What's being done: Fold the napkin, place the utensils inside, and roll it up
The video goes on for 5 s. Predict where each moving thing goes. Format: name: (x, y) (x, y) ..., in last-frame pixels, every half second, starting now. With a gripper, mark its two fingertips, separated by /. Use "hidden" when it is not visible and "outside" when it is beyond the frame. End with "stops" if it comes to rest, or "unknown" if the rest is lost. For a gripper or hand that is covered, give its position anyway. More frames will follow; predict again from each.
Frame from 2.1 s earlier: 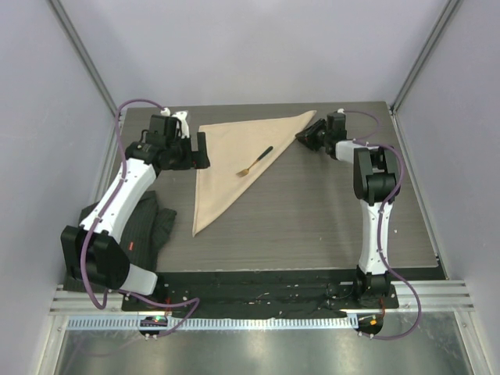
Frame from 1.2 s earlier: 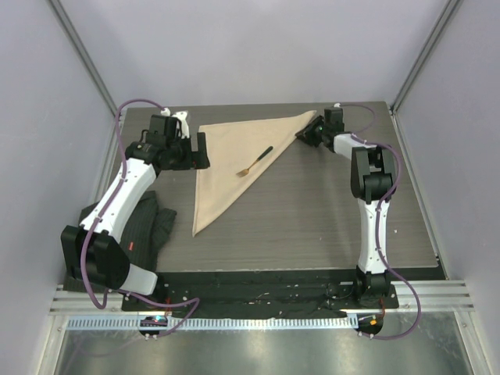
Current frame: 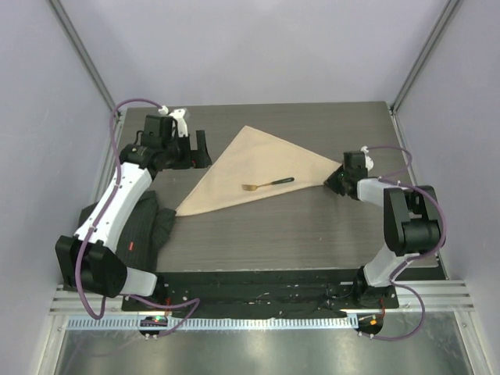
robot's right gripper: (326, 183)/(326, 183) (350, 173)/(358, 181) (355, 182)/(361, 189) (357, 175)/(363, 183) (359, 173)/(364, 179) (358, 173)/(363, 179) (360, 175)/(362, 177) (360, 177)/(360, 178) (337, 161)/(338, 162) (273, 174)/(274, 175) (254, 174)/(254, 174)

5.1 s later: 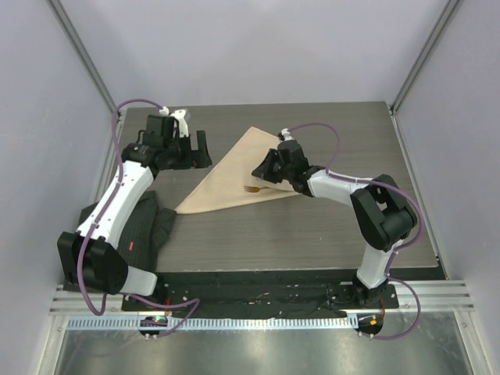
beige cloth napkin: (249, 172) (248, 172) (248, 172) (248, 172) (248, 172) (248, 172) (252, 172) (271, 173) (298, 173) stops
robot's left gripper: (185, 164)/(211, 162) (185, 164)/(211, 162) (185, 164)/(211, 162) (185, 164)/(211, 162) (185, 176)/(210, 172) (184, 178)/(210, 173) (184, 178)/(210, 173) (186, 175)/(211, 169) (196, 195)/(219, 187) (207, 196)/(220, 187) (213, 189)/(220, 183)
robot's right gripper: (253, 174)/(254, 174) (246, 181)/(247, 181) (237, 184)/(253, 186) (285, 152)/(297, 155) (296, 169)/(305, 174) (293, 171)/(296, 173) (293, 173)/(293, 173) (323, 179)/(323, 179) (345, 186)/(346, 186) (343, 179)/(348, 184) (342, 176)/(348, 181)

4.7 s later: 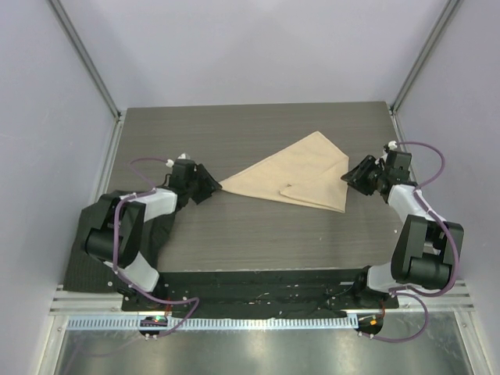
beige cloth napkin: (298, 173) (298, 173) (298, 173) (299, 173) (307, 173) (312, 174) stops
robot's left gripper: (210, 194)/(220, 186) (214, 189)/(219, 184) (218, 184)/(218, 183) (221, 178)/(222, 178) (276, 161)/(277, 161) (318, 186)/(319, 186) (335, 198)/(335, 198) (337, 203)/(337, 203) (338, 199)/(339, 199) (335, 199)/(345, 201) (333, 195)/(348, 201)
robot's right gripper: (342, 177)/(348, 183) (342, 176)/(348, 181) (340, 175)/(347, 181) (317, 179)/(324, 183) (323, 176)/(330, 180) (327, 171)/(335, 175) (327, 170)/(335, 175) (327, 172)/(334, 177) (326, 173)/(333, 178) (326, 173)/(333, 178) (341, 146)/(350, 152)

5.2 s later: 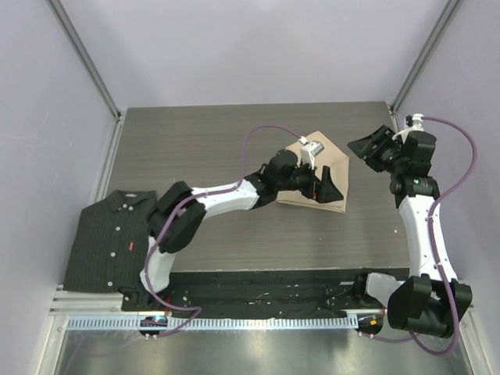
beige cloth napkin: (314, 173) (314, 173) (314, 173) (314, 173) (313, 175) (313, 175) (313, 176) (314, 175) (301, 180) (291, 179) (287, 179)
robot's left gripper: (328, 189)/(344, 197) (269, 196)/(290, 198) (252, 195)/(273, 193) (249, 192)/(269, 189) (257, 194)/(274, 189) (267, 191)/(280, 188) (275, 196)/(282, 195) (279, 196)/(279, 196) (266, 198)/(266, 198) (255, 200)/(256, 200) (252, 198)/(252, 198)
robot's right gripper: (349, 144)/(358, 152) (339, 192)/(350, 201) (340, 201)/(351, 209) (343, 205)/(345, 206) (339, 208)/(340, 208) (338, 210)/(338, 211) (337, 210)/(337, 211) (332, 207)/(336, 210) (295, 194)/(313, 192) (258, 210)/(276, 199) (255, 211)/(270, 200)

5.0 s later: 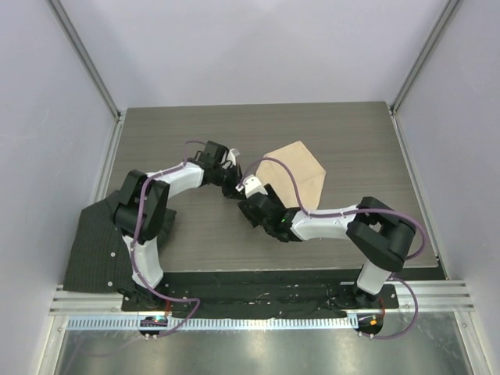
beige cloth napkin: (287, 179) (284, 181) (284, 182) (283, 182) (283, 182) (279, 185) (275, 193) stops
robot's left gripper: (253, 198)/(253, 198) (245, 196)/(245, 196) (244, 197)/(244, 197) (243, 196)/(243, 196) (242, 195)/(242, 195) (228, 201)/(244, 190) (205, 205)/(226, 197) (211, 201)/(231, 200) (224, 210)/(235, 211) (237, 202)/(247, 202) (230, 190)/(243, 186)
robot's right gripper: (254, 211)/(269, 200) (260, 214)/(273, 205) (255, 214)/(270, 203) (254, 209)/(264, 201) (267, 210)/(272, 207) (266, 211)/(266, 211) (258, 215)/(258, 215) stops

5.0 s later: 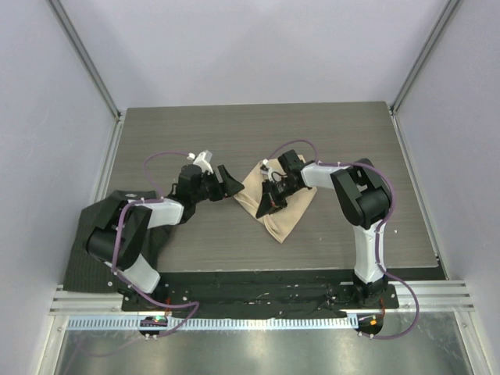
beige cloth napkin: (277, 196) (279, 196) (279, 196) (279, 196) (278, 192) (277, 190) (277, 190) (277, 190) (275, 194) (269, 201) (269, 202)
robot's left gripper: (230, 189)/(243, 186) (230, 193)/(245, 192) (234, 191)/(245, 191) (236, 192)/(243, 191) (241, 190)/(241, 190) (240, 194)/(240, 194) (240, 195)/(240, 195) (239, 196)/(240, 196) (237, 195)/(238, 195) (231, 200)/(232, 200) (231, 201)/(232, 201)
robot's right gripper: (258, 217)/(258, 217) (259, 216)/(259, 216) (259, 216)/(259, 216) (259, 216)/(259, 216) (260, 210)/(264, 211) (260, 213)/(274, 204) (264, 225)/(275, 212) (272, 228)/(278, 220) (270, 227)/(271, 226) (261, 235)/(261, 235) (261, 234)/(262, 233)

